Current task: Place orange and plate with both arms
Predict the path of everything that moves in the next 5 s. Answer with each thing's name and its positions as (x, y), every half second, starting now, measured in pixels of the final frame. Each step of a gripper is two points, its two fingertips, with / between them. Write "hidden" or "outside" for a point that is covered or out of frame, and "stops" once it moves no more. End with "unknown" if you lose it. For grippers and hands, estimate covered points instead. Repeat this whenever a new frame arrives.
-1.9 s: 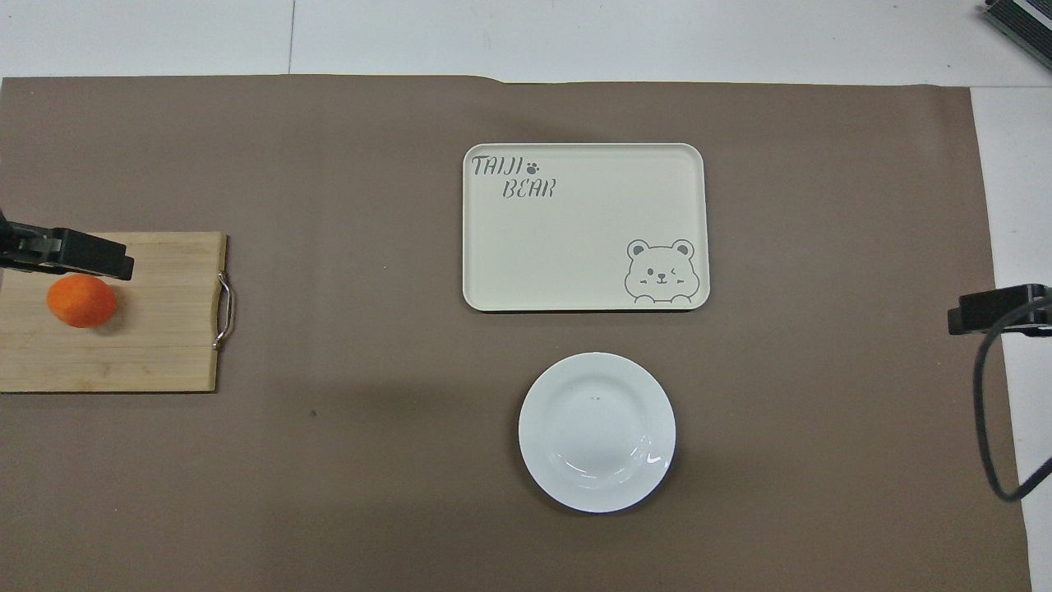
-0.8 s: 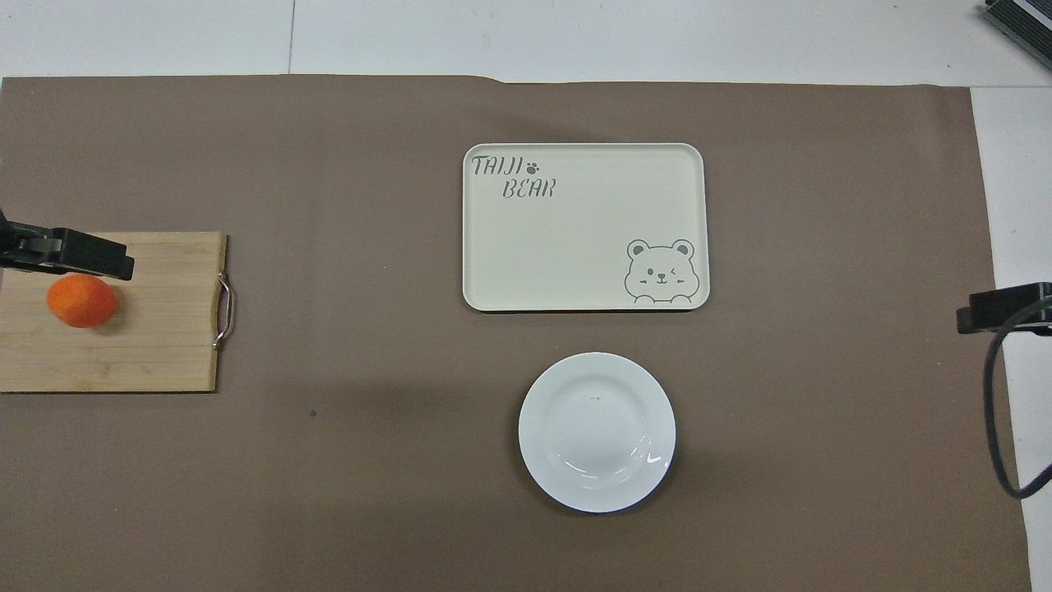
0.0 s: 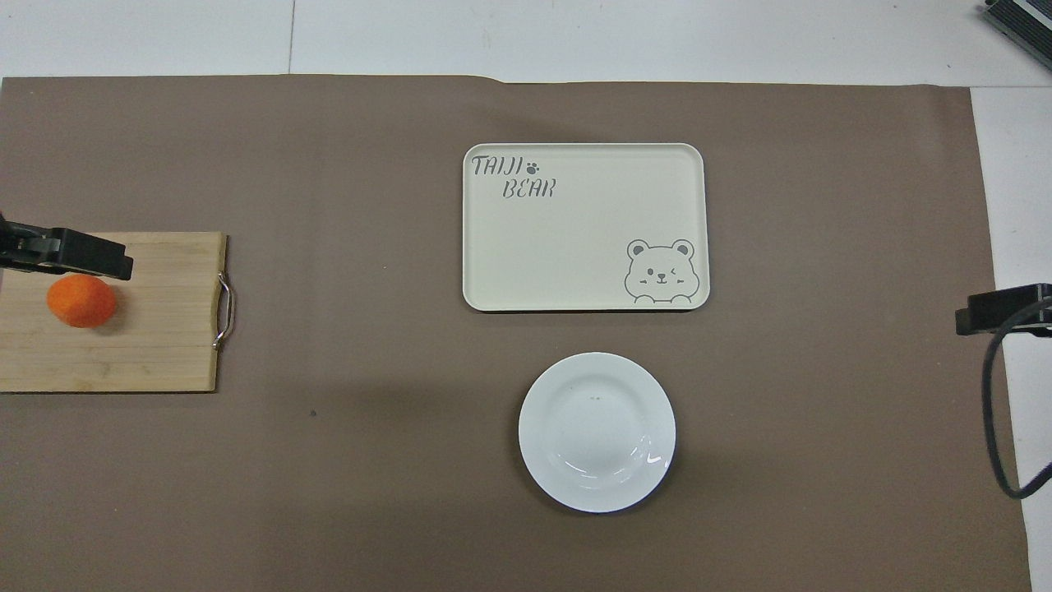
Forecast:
robot's left gripper: (119, 270)/(27, 264) (119, 271)/(26, 265) (118, 270)/(26, 264) (101, 268)/(9, 262) (77, 259)/outside (86, 264)/(15, 259) (98, 274)/(36, 268) (107, 279)/(47, 273) (108, 289)/(49, 284) (100, 295)/(41, 289) (105, 301)/(56, 296)

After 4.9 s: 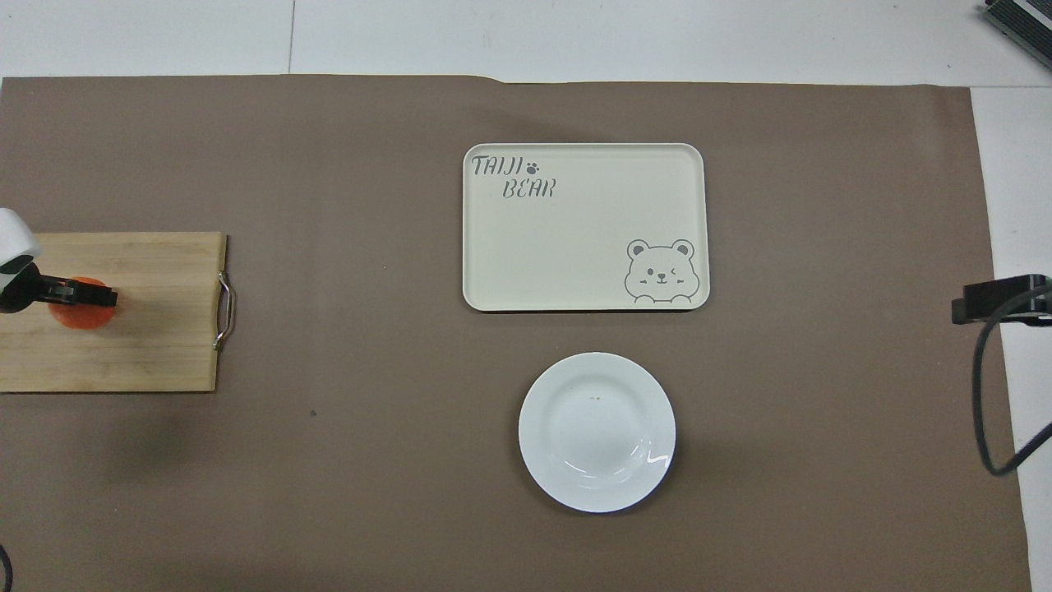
orange: (82, 303) (108, 281) (216, 273) (332, 276) hidden hidden hidden (595, 434) stops
robot's left gripper: (107, 301)/(49, 295) (106, 295)/(60, 289) (234, 263)/(187, 249) (449, 308)/(401, 294) (600, 392)/(551, 379) (621, 435)/(575, 419) (615, 405)/(553, 389) (482, 325)/(418, 314) (307, 280)/(238, 261) (174, 255)/(86, 236) (149, 271)/(59, 254)
robot's right gripper: outside/(962, 312) outside/(962, 312) outside/(961, 313) outside/(960, 314) outside/(958, 316) outside/(958, 316) (1039, 327)/(943, 320) (869, 307)/(795, 309) (739, 346)/(684, 353) (702, 386)/(656, 391) (681, 415)/(638, 417)

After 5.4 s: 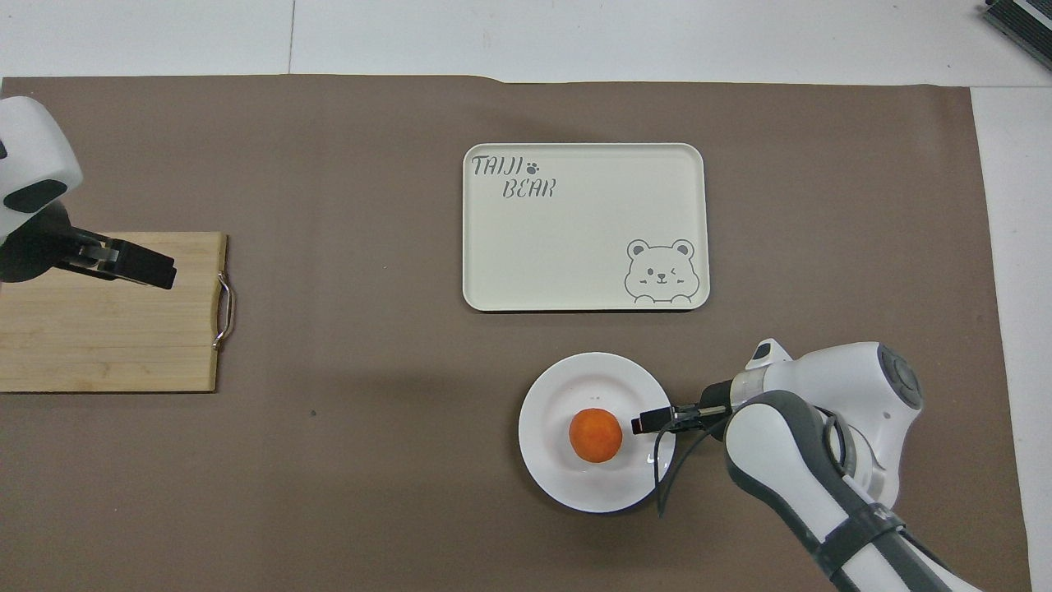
orange: (595, 434) (592, 435) (587, 434) (583, 423) (569, 401) (561, 356) (561, 285) (555, 203) (560, 190) (552, 198) (561, 200)
white round plate: (597, 431) (595, 431) (591, 429) (589, 420) (597, 403) (605, 371) (598, 308) (586, 229) stops
robot's right gripper: (677, 424)/(636, 426) (665, 432)/(638, 434) (651, 430)/(644, 431) (649, 418)/(645, 419) (652, 401)/(648, 401) (666, 376)/(663, 376) (659, 321)/(656, 320) (646, 244)/(644, 243) (636, 232)/(634, 230) stops

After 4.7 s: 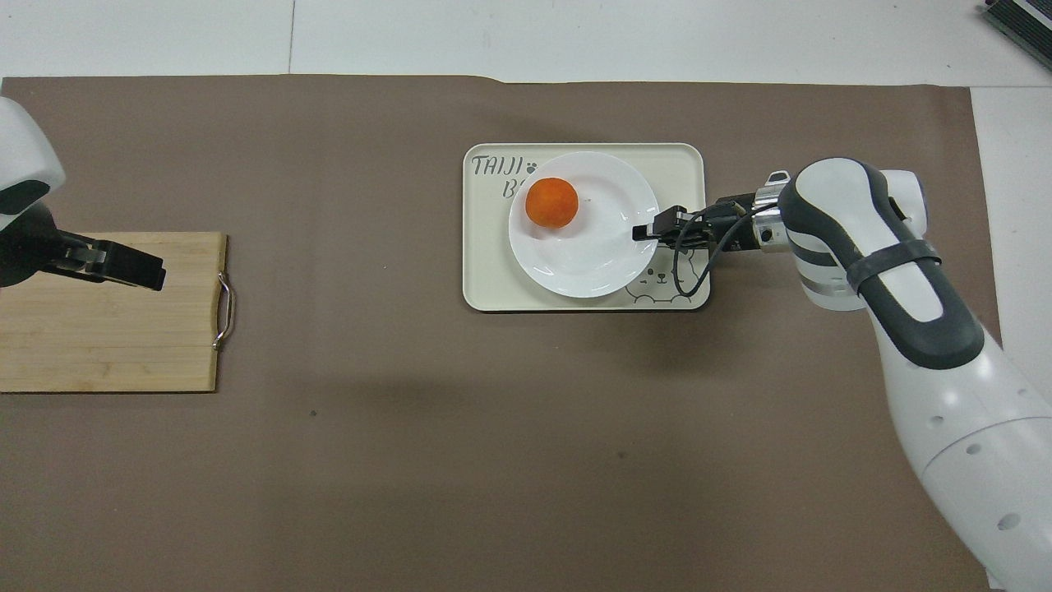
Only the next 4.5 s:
orange: (551, 202) (566, 199) (587, 193) (582, 194) stops
robot's right gripper: (637, 236)/(635, 234) (647, 240)/(636, 235) (705, 227)/(668, 218) (807, 212)/(748, 210) (910, 244)/(834, 234) (1029, 290)/(940, 273) outside/(966, 298) outside/(963, 307) stops

